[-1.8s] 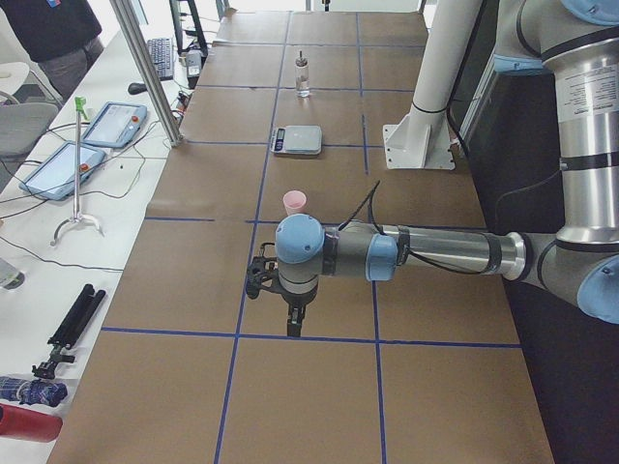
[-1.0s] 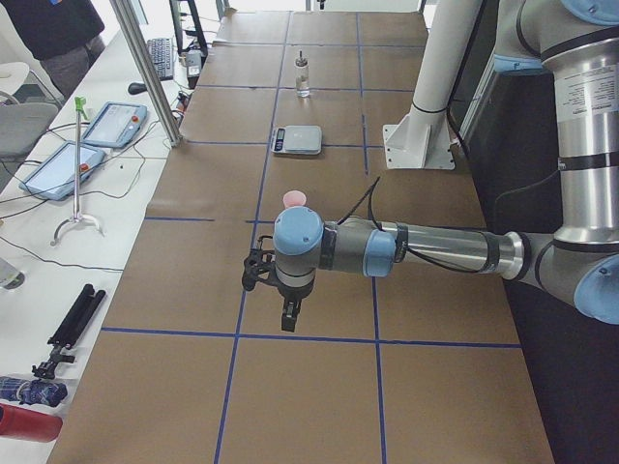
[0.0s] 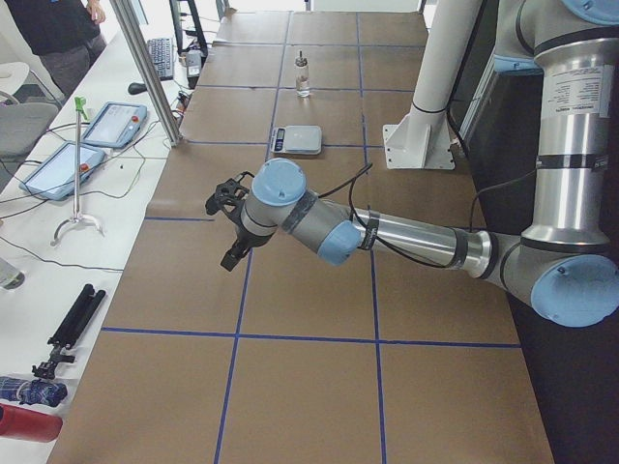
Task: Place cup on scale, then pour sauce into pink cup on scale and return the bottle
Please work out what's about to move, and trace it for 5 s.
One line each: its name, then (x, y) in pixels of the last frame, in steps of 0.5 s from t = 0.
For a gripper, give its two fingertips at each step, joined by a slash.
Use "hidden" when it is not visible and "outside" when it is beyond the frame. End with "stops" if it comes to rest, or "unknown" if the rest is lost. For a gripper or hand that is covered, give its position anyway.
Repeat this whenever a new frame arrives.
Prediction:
pink cup: hidden hidden (295, 205) (295, 205) (295, 205) (295, 206) (296, 204) (297, 194) (297, 170) (295, 138) (293, 130)
robot's left gripper: (231, 265)/(254, 239) (247, 239)/(263, 213) (265, 208)/(272, 185) (279, 207)/(282, 190) (287, 213)/(291, 198) (291, 215)/(294, 203) (294, 213)/(294, 212) (295, 204)/(296, 204) (294, 167)/(294, 166) (295, 139)/(295, 139) (291, 131)/(291, 131)

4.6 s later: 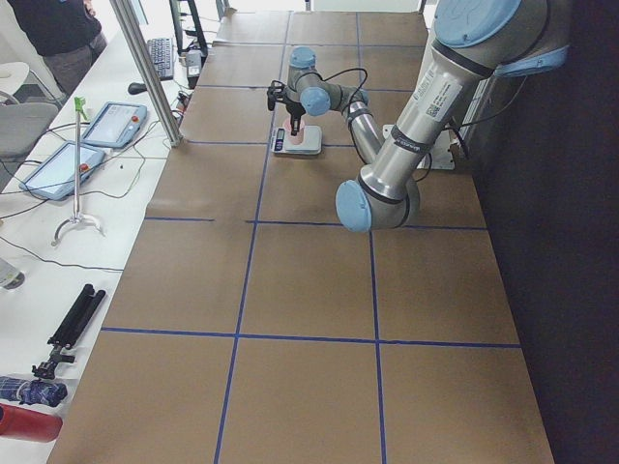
robot's left gripper: (294, 136)/(294, 135) (290, 132)/(290, 131) (288, 132)/(288, 132) (290, 132)/(290, 131) (290, 136)/(290, 126) (293, 139)/(297, 122) (278, 159)/(289, 143) (250, 202)/(266, 186) (241, 230)/(257, 210) stops
robot's right gripper: outside outside outside outside outside outside outside (306, 7)/(304, 2) (311, 19)/(309, 15) (313, 34)/(311, 27) (316, 50)/(314, 42)

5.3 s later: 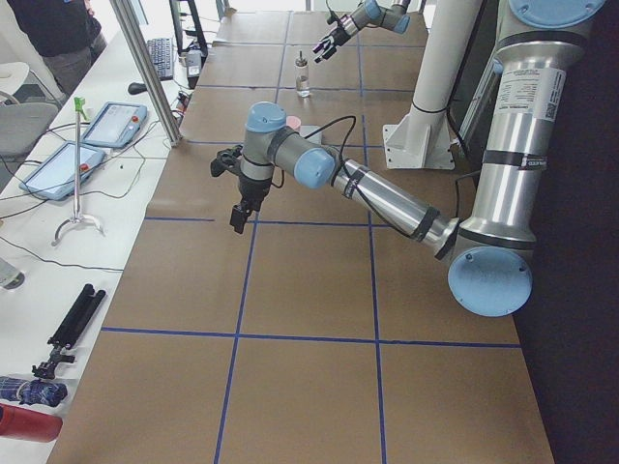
robot's left gripper: (239, 232)/(256, 212) (239, 231)/(255, 211) (239, 231)/(255, 211) (238, 231)/(255, 211) (238, 230)/(255, 210) (239, 231)/(256, 211) (240, 231)/(256, 211) (240, 232)/(256, 212) (240, 232)/(256, 212) (240, 232)/(256, 212) (236, 248)/(251, 224)
robot's right gripper: (315, 60)/(314, 51) (312, 70)/(311, 60) (309, 80)/(308, 69) (308, 84)/(307, 72) (305, 82)/(305, 71) (302, 84)/(302, 72) (298, 85)/(298, 73) (294, 85)/(295, 76) (293, 84)/(294, 75) (291, 77)/(291, 68) (289, 78)/(289, 66)

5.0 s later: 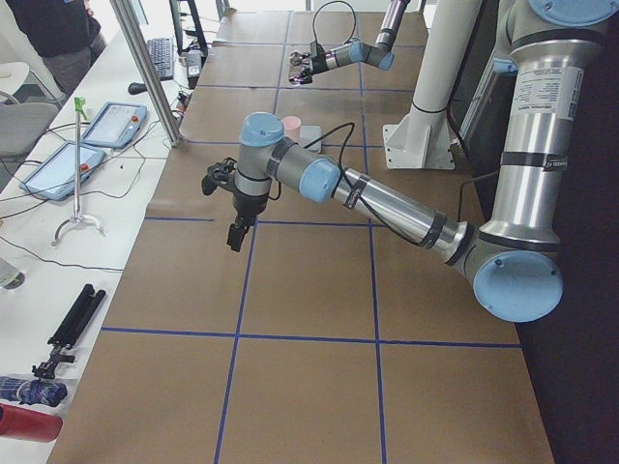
clear glass sauce bottle: (295, 68) (293, 66) (293, 69) (295, 75) (297, 80) (296, 84) (293, 87) (291, 88) stops
robot's left gripper: (236, 250)/(250, 226) (229, 295)/(242, 266) (237, 317)/(250, 285) (243, 324)/(255, 291) (245, 330)/(256, 296) (247, 333)/(257, 300) (249, 337)/(259, 303) (251, 339)/(261, 305) stops

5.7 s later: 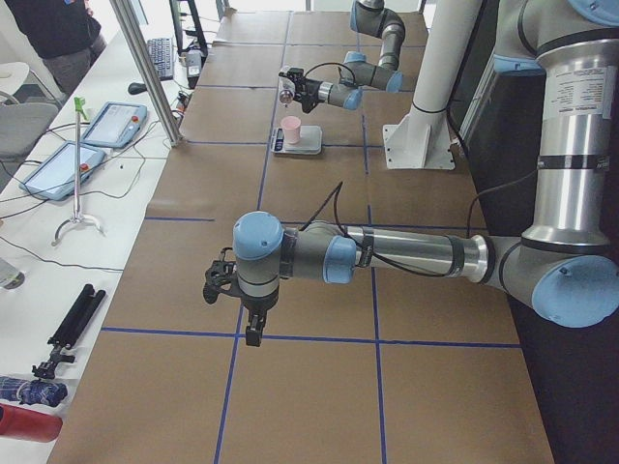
clear glass sauce bottle: (286, 90) (284, 88) (283, 86) (283, 86) (284, 86) (284, 85) (285, 84) (291, 78) (299, 70) (306, 64) (309, 64)
robot's right gripper: (281, 86)/(279, 73) (278, 83)/(276, 70) (276, 81)/(275, 68) (277, 81)/(275, 68) (277, 81)/(275, 68) (277, 82)/(276, 69) (278, 80)/(277, 66) (282, 78)/(282, 62) (293, 75)/(292, 58) (300, 78)/(298, 62) (304, 78)/(301, 65)

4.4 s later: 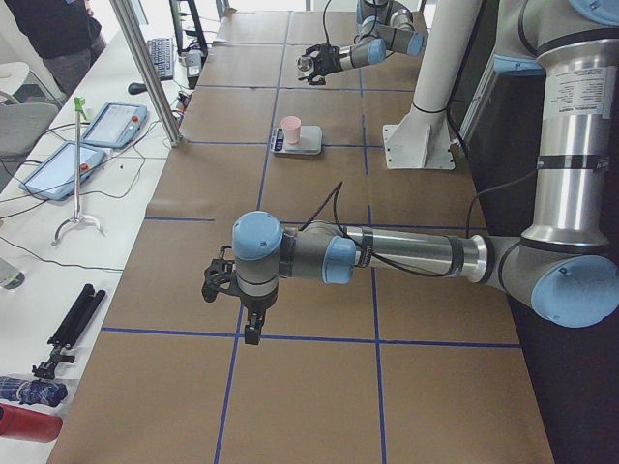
clear glass sauce bottle: (305, 64) (308, 64) (311, 65) (313, 66) (311, 71) (310, 72) (309, 73) stops
robot's left gripper: (255, 338)/(264, 303) (252, 334)/(262, 300) (250, 330)/(260, 296) (248, 322)/(259, 288) (247, 318)/(258, 284) stops
robot's right gripper: (298, 77)/(297, 61) (303, 78)/(300, 64) (306, 76)/(303, 65) (308, 77)/(305, 69) (306, 80)/(304, 72) (304, 80)/(302, 72) (303, 82)/(301, 74) (303, 83)/(301, 75) (303, 84)/(301, 76) (302, 85)/(301, 77) (303, 90)/(301, 79)

